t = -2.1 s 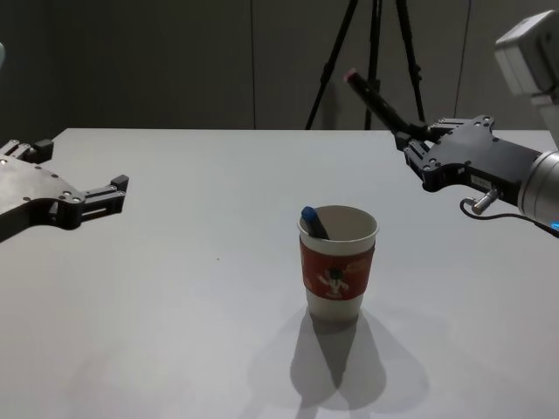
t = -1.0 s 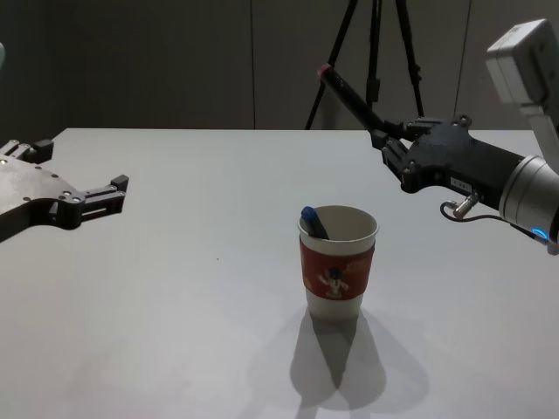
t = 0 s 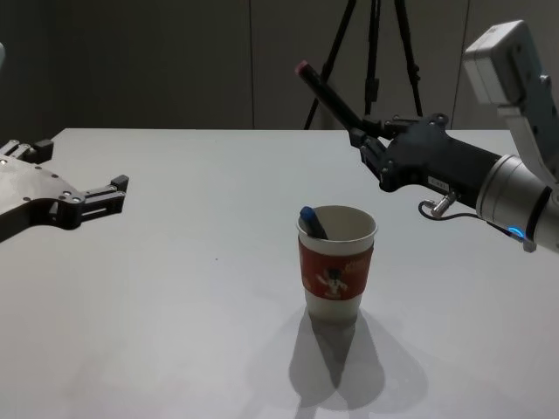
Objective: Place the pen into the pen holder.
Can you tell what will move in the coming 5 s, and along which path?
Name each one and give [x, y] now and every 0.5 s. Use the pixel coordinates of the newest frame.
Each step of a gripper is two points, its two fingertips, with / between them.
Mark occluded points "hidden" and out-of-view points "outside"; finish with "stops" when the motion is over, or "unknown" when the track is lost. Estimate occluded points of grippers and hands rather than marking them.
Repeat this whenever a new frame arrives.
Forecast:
black marker with pink end: [332, 100] [319, 103] [307, 107] [299, 109] [294, 114] [294, 121] [294, 123] [306, 186] [308, 207] [306, 213] [305, 217]
right gripper: [355, 136]/[367, 127] [341, 140]/[354, 130] [330, 142]/[342, 133] [322, 144]/[334, 134] [317, 148]/[330, 138] [318, 153]/[332, 141] [317, 154]/[330, 142] [314, 157]/[332, 139] [311, 161]/[341, 135] [309, 167]/[350, 130] [327, 164]/[377, 122]

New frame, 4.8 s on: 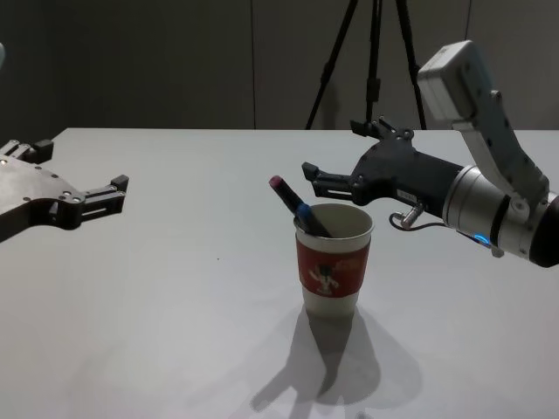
right gripper: [308, 170]/[356, 127] [354, 154]/[408, 114] [400, 139]/[459, 101] [446, 123]/[510, 87] [474, 130]/[543, 95] [492, 133]/[556, 99] [510, 144]/[557, 110] [526, 160]/[557, 127] [543, 177]/[557, 144] stops

